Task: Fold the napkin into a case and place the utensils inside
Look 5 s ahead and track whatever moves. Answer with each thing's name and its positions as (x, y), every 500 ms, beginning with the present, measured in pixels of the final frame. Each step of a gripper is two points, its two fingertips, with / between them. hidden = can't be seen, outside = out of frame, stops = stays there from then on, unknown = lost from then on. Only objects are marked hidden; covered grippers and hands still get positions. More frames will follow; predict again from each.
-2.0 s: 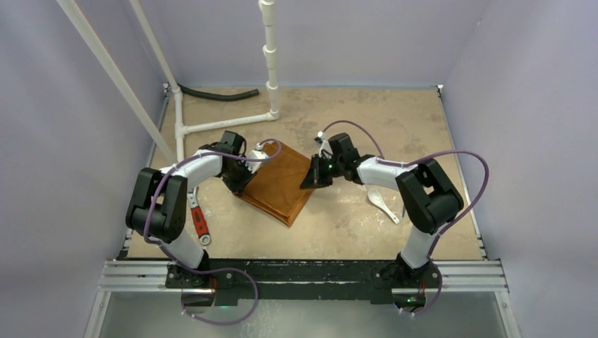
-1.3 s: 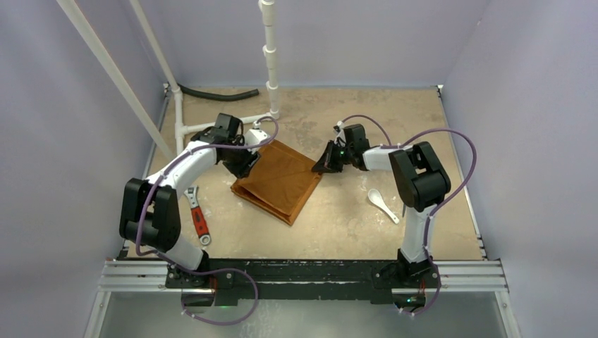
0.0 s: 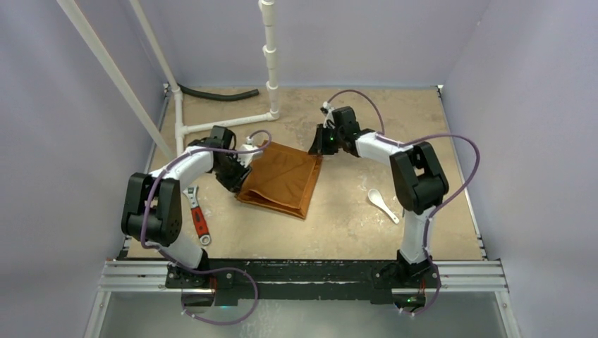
left gripper: (232, 190)/(238, 192) (233, 196)/(245, 191) (234, 201)/(252, 190) (237, 203)/(255, 194) (242, 200)/(255, 193) stops
right gripper: (310, 152)/(316, 154) (305, 180)/(312, 182) (300, 209)/(308, 211) (298, 213)/(305, 215) (294, 211)/(302, 213) (291, 209)/(298, 211) (293, 208)/(299, 210) (296, 203)/(301, 205) (291, 195)/(299, 198) (289, 204)/(297, 207) (288, 209)/(294, 212)

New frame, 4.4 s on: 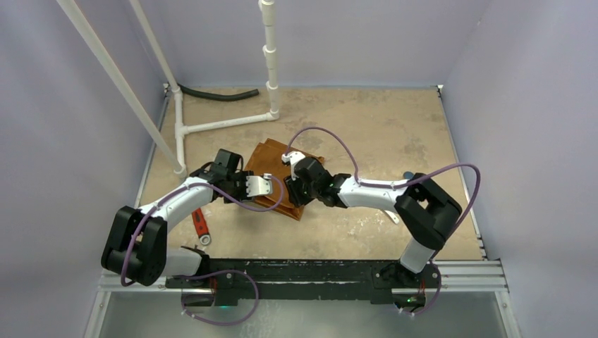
right gripper: (289, 203)/(297, 206) (288, 209)/(294, 212) (289, 210)/(295, 212) (294, 213)/(300, 215) (299, 216)/(304, 218) (299, 220)/(304, 223) (297, 222)/(301, 226) (292, 223)/(298, 228) (288, 221)/(296, 225) (293, 198)/(302, 201) (301, 175)/(306, 177)

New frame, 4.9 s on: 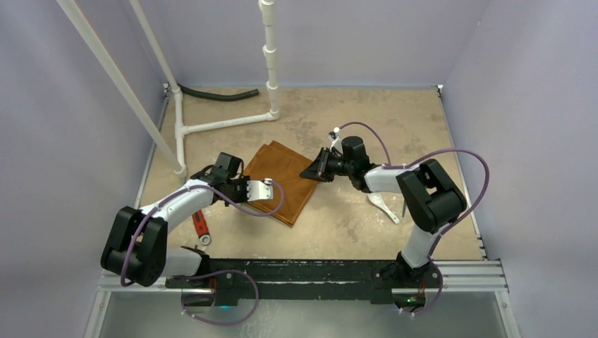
left gripper: (246, 201)/(250, 198) (245, 202)/(250, 199) (245, 204)/(249, 200) (245, 203)/(249, 199) (242, 199)/(251, 189) (243, 201)/(252, 191) (243, 203)/(253, 193) (244, 203)/(252, 196) (242, 201)/(249, 194) (240, 201)/(249, 189) (233, 202)/(243, 187)
right gripper: (300, 175)/(306, 177) (304, 174)/(308, 177) (286, 164)/(292, 166) (275, 194)/(280, 198) (267, 198)/(276, 200) (269, 196)/(276, 199) (271, 194)/(277, 198) (270, 190)/(276, 195) (269, 192)/(281, 198) (275, 220)/(291, 234) (270, 221)/(290, 239)

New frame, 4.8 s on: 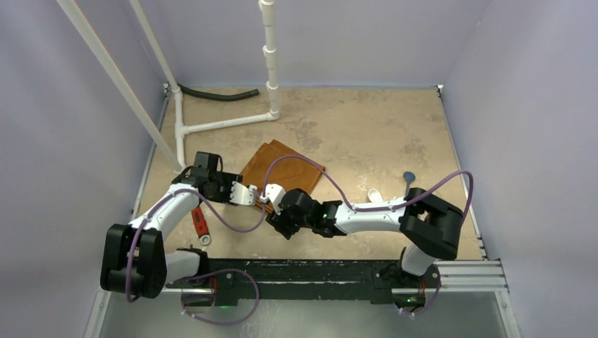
brown cloth napkin: (281, 180) (281, 180) (281, 180) (281, 180) (282, 180) (283, 178) (282, 179) (276, 189) (272, 197) stops
left gripper: (233, 202)/(242, 187) (233, 203)/(244, 187) (234, 204)/(245, 188) (234, 204)/(245, 188) (235, 203)/(246, 187) (237, 195)/(245, 185) (236, 194)/(242, 189) (232, 202)/(238, 196) (231, 198)/(236, 193) (236, 183)/(241, 179) (244, 165)/(248, 163)
right gripper: (268, 221)/(288, 239) (273, 221)/(294, 239) (277, 219)/(298, 237) (274, 217)/(296, 233) (271, 218)/(292, 234) (276, 214)/(293, 230) (280, 214)/(294, 227) (286, 221)/(297, 229) (294, 220)/(302, 225) (300, 198)/(306, 202) (307, 176)/(311, 179)

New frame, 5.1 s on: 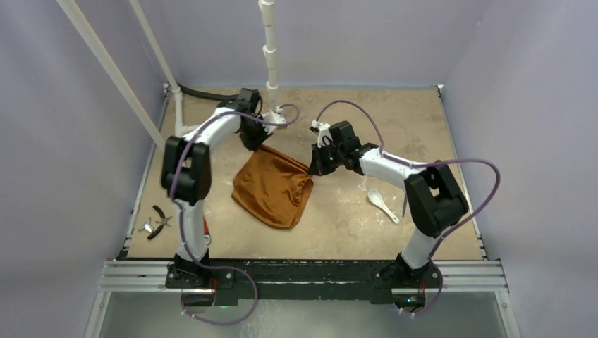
brown cloth napkin: (274, 187) (272, 176) (272, 176) (276, 175) (287, 173) (294, 172) (294, 172) (294, 172) (295, 171) (295, 166) (295, 164)
left gripper: (254, 150)/(259, 148) (263, 138)/(271, 136) (265, 142)/(275, 140) (272, 143)/(280, 140) (277, 141)/(283, 140) (279, 142)/(285, 141) (283, 146)/(290, 143) (287, 149)/(296, 146) stops
right gripper: (308, 173)/(312, 175) (311, 161)/(318, 163) (306, 166)/(314, 168) (312, 165)/(318, 168) (321, 156)/(326, 159) (322, 162)/(329, 165) (318, 181)/(327, 185) (313, 200)/(325, 204) (314, 204)/(319, 207) (317, 188)/(321, 191) (318, 175)/(321, 177)

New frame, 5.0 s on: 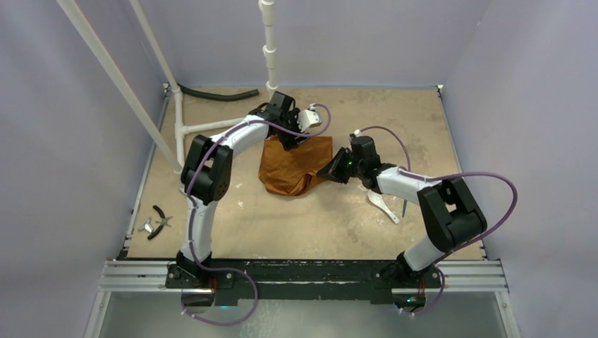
brown cloth napkin: (295, 164) (295, 164) (295, 164) (296, 164) (297, 164) (294, 170) (293, 174) (295, 178) (298, 179) (293, 173) (288, 170)
left gripper: (287, 149)/(299, 144) (296, 171)/(310, 156) (303, 185)/(317, 169) (303, 186)/(315, 175) (300, 181)/(308, 178) (296, 189)/(303, 186) (296, 191)/(304, 189) (301, 184)/(308, 182) (306, 183)/(313, 181) (298, 178)/(305, 176) (291, 177)/(299, 178)
right gripper: (318, 174)/(321, 176) (318, 170)/(321, 172) (321, 169)/(325, 172) (329, 162)/(334, 167) (340, 149)/(346, 157) (309, 142)/(315, 146) (311, 147)/(317, 151) (320, 154)/(326, 157) (327, 157)/(332, 160) (326, 143)/(335, 149) (330, 166)/(340, 173)

